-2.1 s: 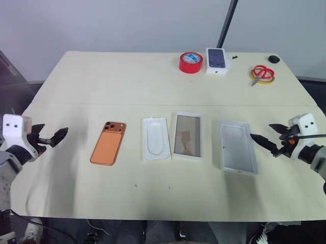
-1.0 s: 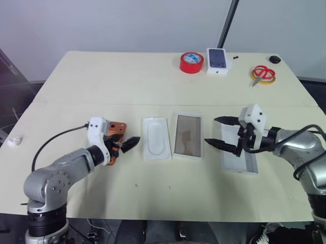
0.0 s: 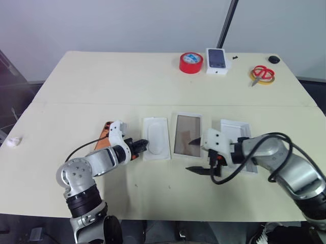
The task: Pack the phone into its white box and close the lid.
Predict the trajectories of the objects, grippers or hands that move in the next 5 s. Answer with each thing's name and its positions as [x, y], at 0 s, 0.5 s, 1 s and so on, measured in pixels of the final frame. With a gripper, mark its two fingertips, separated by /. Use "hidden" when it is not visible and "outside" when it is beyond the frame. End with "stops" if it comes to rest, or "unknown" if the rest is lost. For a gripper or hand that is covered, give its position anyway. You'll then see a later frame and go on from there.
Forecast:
orange phone: [108, 143] [108, 143] [108, 143] [108, 143] [108, 143] [108, 143] [108, 143] [108, 143] [108, 143] [123, 144] [131, 145]
white insert tray: [156, 139] [147, 128] [147, 121] [171, 132] [175, 139] [179, 145] stops
white box base with brown interior: [188, 135] [184, 140] [179, 145] stops
left gripper: [146, 148]/[148, 141] [136, 137]/[138, 131] [136, 132]/[138, 125] [160, 142]/[161, 134] [150, 139]/[152, 133] [140, 139]/[144, 138] [127, 149]/[137, 158] [122, 148]/[130, 155] [95, 145]/[98, 140] [122, 145]/[127, 140] [139, 151]/[144, 146]
right gripper: [188, 144]/[185, 168] [182, 156]/[179, 171] [183, 158]/[180, 165] [202, 127]/[197, 142] [193, 126]/[191, 134] [184, 127]/[184, 129] [175, 131]/[174, 133] [169, 133]/[168, 135] [143, 138]/[143, 140] [144, 142]/[143, 144] [143, 142]/[143, 144]

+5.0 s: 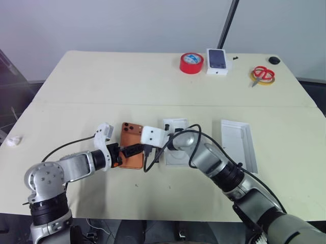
orange phone: [131, 145] [130, 145] [142, 137] [161, 129] [169, 134] [176, 139] [179, 142] [182, 142] [195, 146] [218, 155] [218, 155]
white insert tray: [179, 142] [179, 142] [179, 142] [179, 142] [179, 142] [179, 142] [179, 142] [182, 143] [195, 147] [219, 155] [219, 155]
white box base with brown interior: [179, 143] [179, 143] [179, 143] [179, 143] [179, 143] [179, 143] [179, 143] [182, 143] [195, 147] [219, 156] [219, 156]
white box lid with orange phone picture: [238, 147] [238, 147] [238, 147] [238, 147] [238, 147] [238, 147] [238, 147] [240, 148] [247, 149] [259, 151] [259, 151]
left gripper: [139, 151]/[144, 146] [132, 149]/[137, 145] [137, 143]/[140, 139] [156, 133]/[160, 129] [165, 134]/[169, 131] [174, 136]/[178, 132] [159, 139]/[163, 135] [153, 145]/[156, 142] [178, 147]/[180, 145] [201, 155]/[203, 153] [186, 153]/[187, 151]
right gripper: [143, 142]/[143, 144] [142, 143]/[142, 145] [158, 136]/[157, 138] [183, 127]/[183, 128] [191, 128]/[191, 130] [199, 130]/[199, 131] [202, 131]/[202, 133] [201, 135]/[201, 137] [209, 142]/[208, 144] [233, 151]/[233, 153] [241, 146]/[236, 154]

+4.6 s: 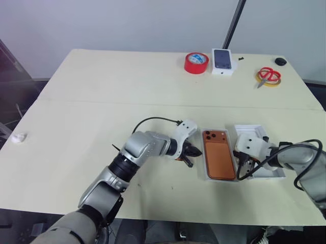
white box lid with orange phone picture: [259, 151] [259, 151] [257, 150] [250, 140] [216, 115] [211, 128] [206, 141] [206, 146] [204, 147] [206, 149] [208, 150]
left gripper: [201, 155]/[202, 153] [182, 152]/[184, 150] [174, 154]/[175, 152] [176, 155]/[177, 154] [162, 131]/[164, 129] [179, 134]/[181, 132] [197, 138]/[199, 136] [193, 141]/[195, 139] [184, 142]/[185, 140] [184, 141]/[186, 139] [185, 140]/[186, 138]
right gripper: [233, 151]/[233, 153] [243, 145]/[236, 154] [248, 147]/[240, 154] [242, 150]/[240, 146] [213, 121]/[211, 118] [219, 126]/[216, 123] [224, 131]/[222, 127] [230, 135]/[227, 134] [226, 139]/[225, 142] stops

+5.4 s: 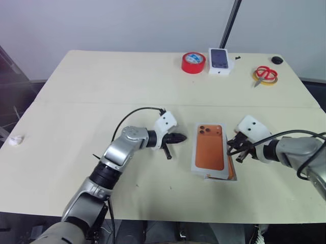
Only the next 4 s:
white box lid with orange phone picture: [210, 150] [216, 151] [221, 151] [220, 151] [218, 152] stops
left gripper: [185, 139]/[187, 137] [196, 145]/[198, 143] [200, 146]/[202, 145] [200, 147]/[201, 145] [198, 147]/[199, 145] [200, 143]/[201, 142] [183, 131]/[185, 129] [129, 118]/[131, 116] [94, 127]/[95, 125]
right gripper: [228, 142]/[227, 144] [231, 142]/[230, 144] [235, 144]/[234, 146] [234, 144]/[233, 146] [233, 145]/[232, 147] [231, 152]/[230, 154] [230, 147]/[230, 148] [232, 115]/[231, 117] [225, 115]/[225, 117]

